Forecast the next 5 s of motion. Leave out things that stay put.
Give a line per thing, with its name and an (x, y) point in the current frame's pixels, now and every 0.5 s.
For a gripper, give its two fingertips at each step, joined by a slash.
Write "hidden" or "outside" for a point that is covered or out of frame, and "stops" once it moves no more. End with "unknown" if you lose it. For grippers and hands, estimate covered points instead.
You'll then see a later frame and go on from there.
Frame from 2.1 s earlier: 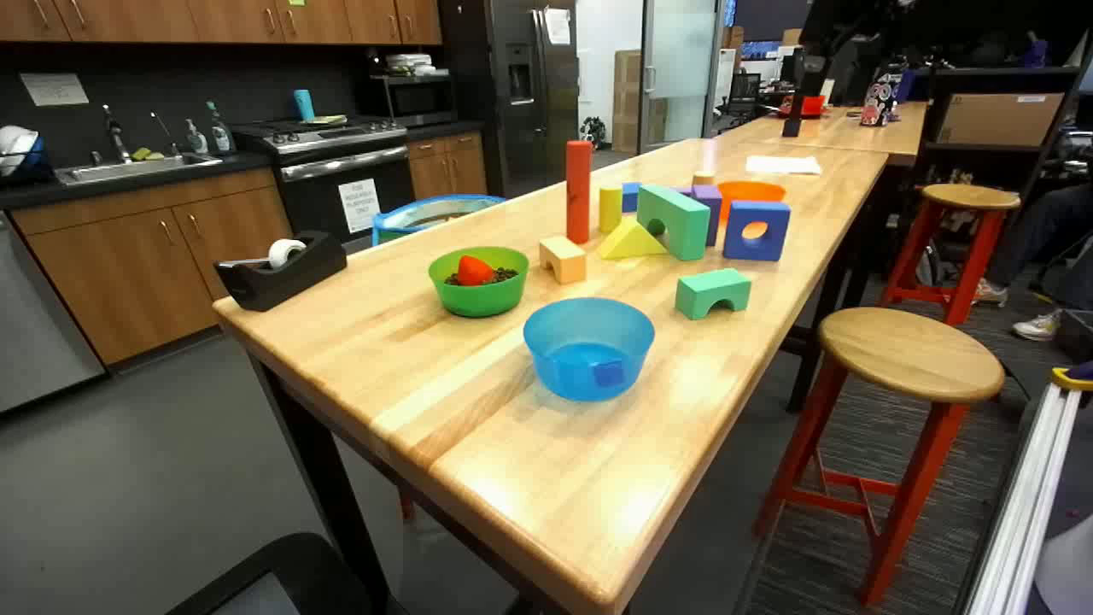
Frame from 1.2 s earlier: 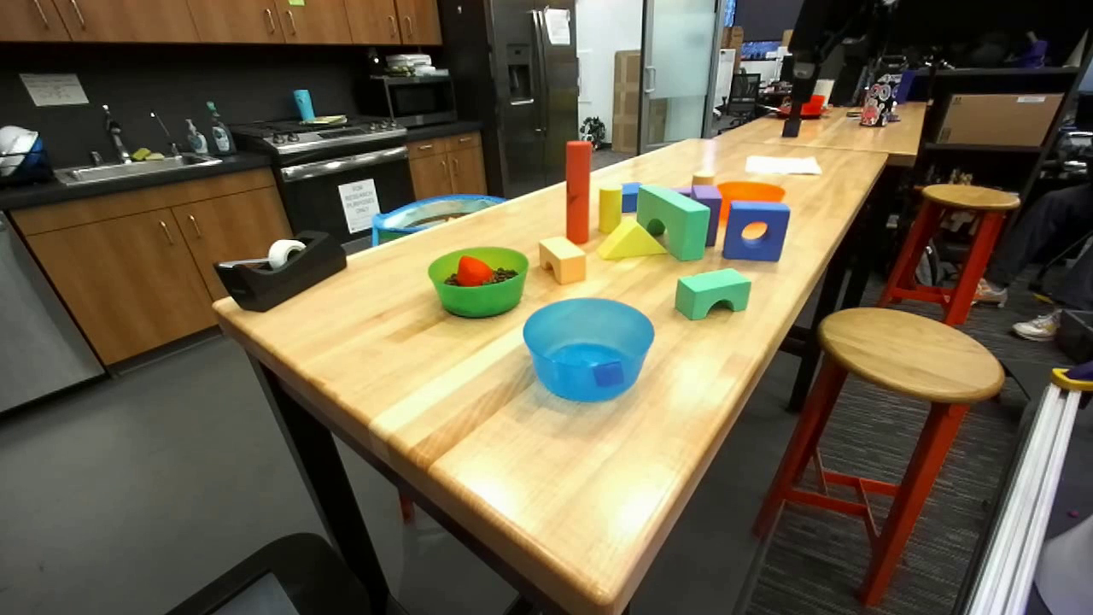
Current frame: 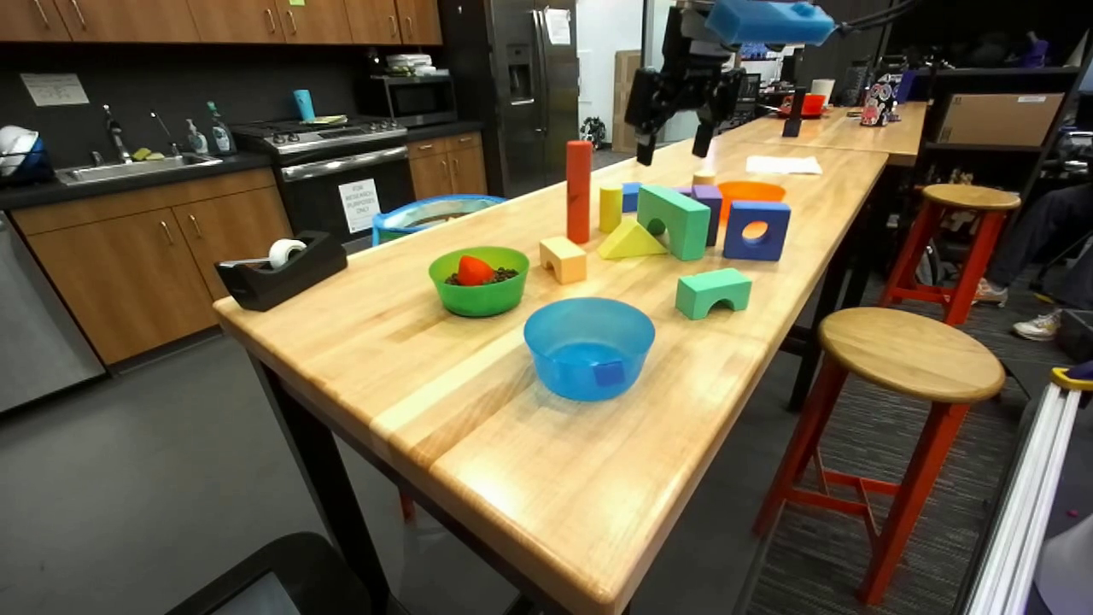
gripper: (696, 157)/(646, 164) (695, 156)/(643, 159) (714, 172)/(670, 176) (709, 178)/(667, 183) (699, 184)/(658, 192) (691, 186)/(650, 194) (681, 193)/(642, 202) (678, 191)/(638, 199) (690, 197)/(649, 204) (684, 211)/(658, 217) (683, 214)/(666, 218)

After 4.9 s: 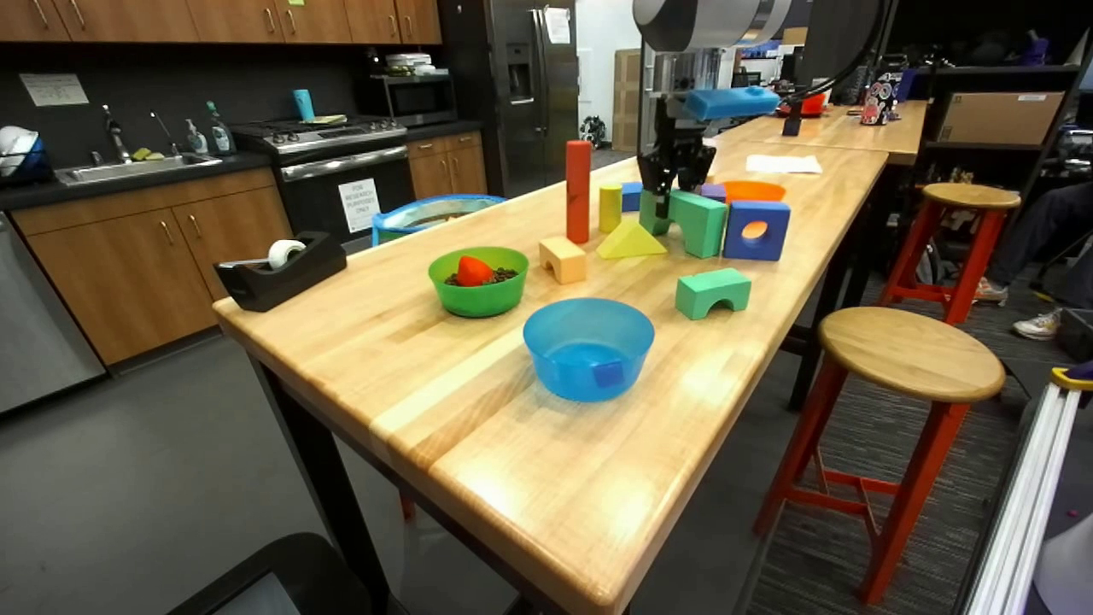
large green arch block: (683, 220) (700, 224) (716, 231) (722, 234) (728, 237) (732, 250) (731, 253) (726, 257) stops
gripper: (680, 214)/(663, 218) (695, 217)/(678, 222) (708, 224)/(693, 231) (713, 223)/(701, 232) (714, 230)/(706, 240) (717, 244)/(711, 255) (715, 246)/(711, 258) (709, 245)/(706, 258) (709, 240)/(706, 262) (712, 233)/(708, 264) (715, 224)/(714, 258)

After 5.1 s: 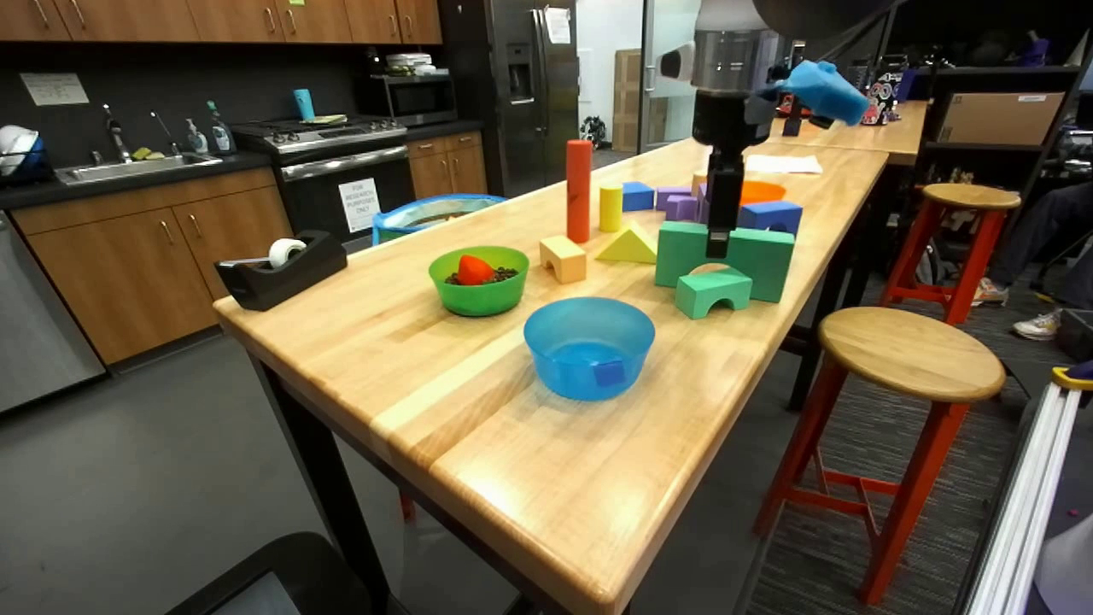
gripper: (714, 223)/(715, 257) (712, 193)/(718, 233) (739, 146)/(747, 180) (810, 101)/(842, 121) (812, 106)/(848, 125) (799, 103)/(838, 122) (766, 109)/(816, 123) (754, 130)/(805, 141) (754, 160)/(803, 169) (761, 182)/(811, 191) (763, 195)/(810, 206)

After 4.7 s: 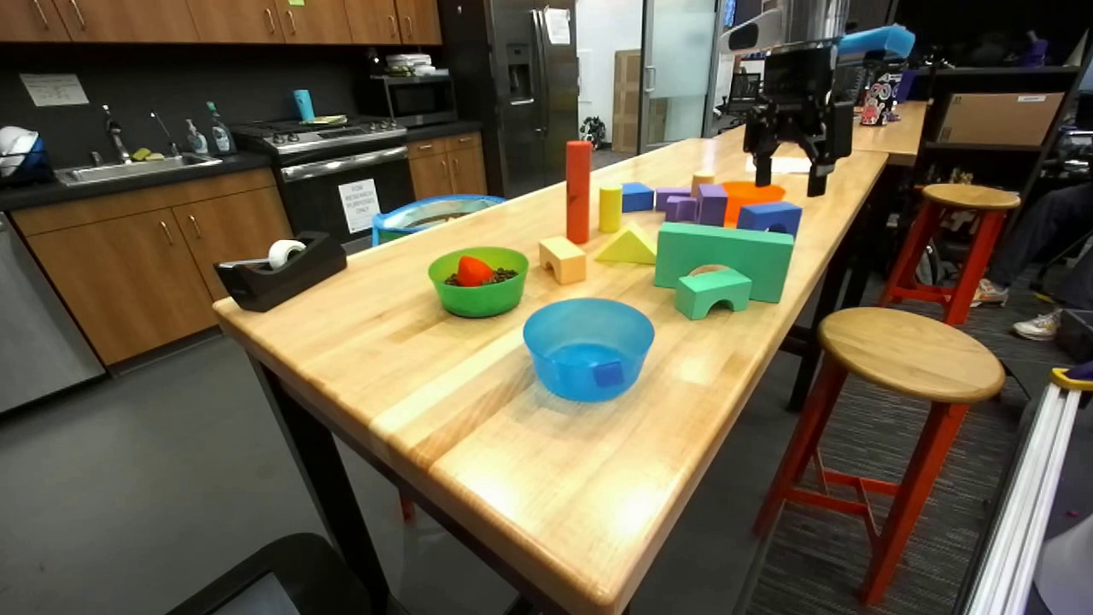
blue block with round hole: (768, 232) (768, 232) (768, 232) (769, 232) (769, 231) (768, 218) (776, 191) (781, 172) (771, 167) (748, 175) (737, 180)
gripper: (764, 188)/(814, 197) (759, 199)/(805, 210) (753, 209)/(795, 222) (756, 217)/(785, 226) (761, 221)/(778, 227) (757, 208)/(773, 215) (772, 181)/(787, 188) (780, 152)/(791, 160) (766, 154)/(773, 164) (738, 159)/(742, 170) (733, 163)/(735, 173)

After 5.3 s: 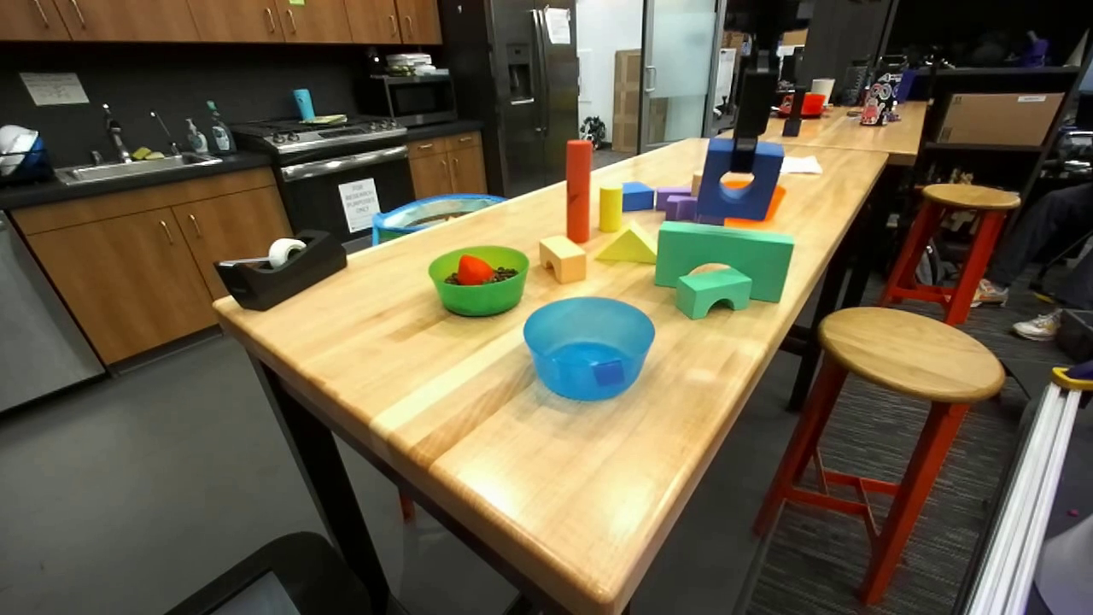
gripper: (739, 165)/(740, 174) (742, 180)/(744, 188) (741, 186)/(742, 195) (740, 173)/(744, 192) (736, 163)/(739, 182) (731, 126)/(736, 147) (712, 113)/(732, 139) (683, 115)/(733, 141) (674, 141)/(745, 163) (677, 177)/(754, 195) (672, 217)/(746, 237)

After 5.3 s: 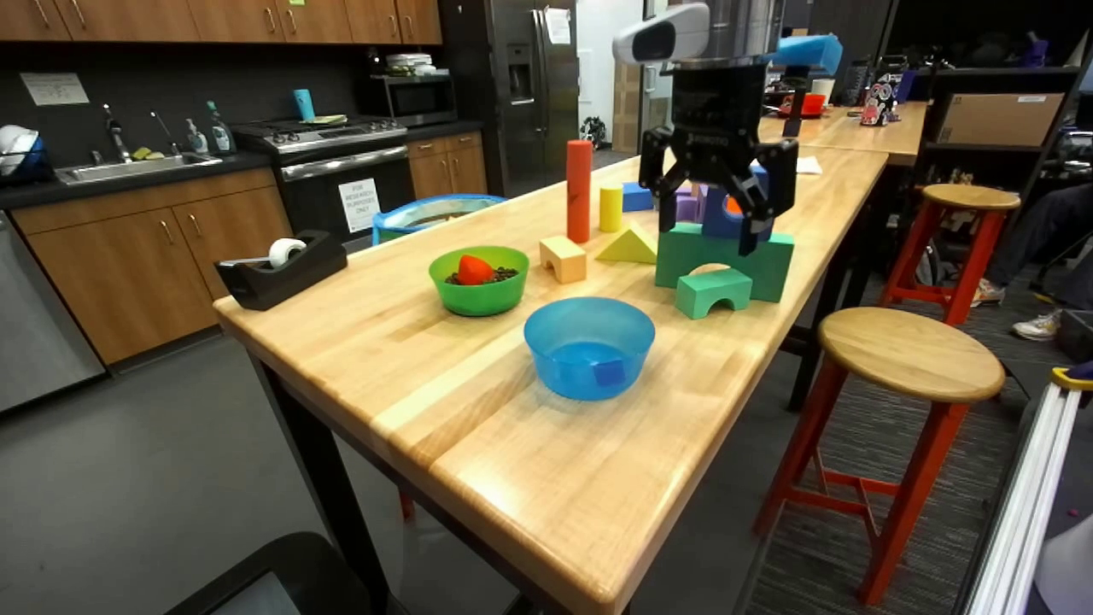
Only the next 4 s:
gripper: (669, 232)/(742, 253) (671, 251)/(743, 273) (671, 258)/(739, 283) (677, 265)/(741, 291) (678, 268)/(741, 294) (677, 271)/(740, 298) stops

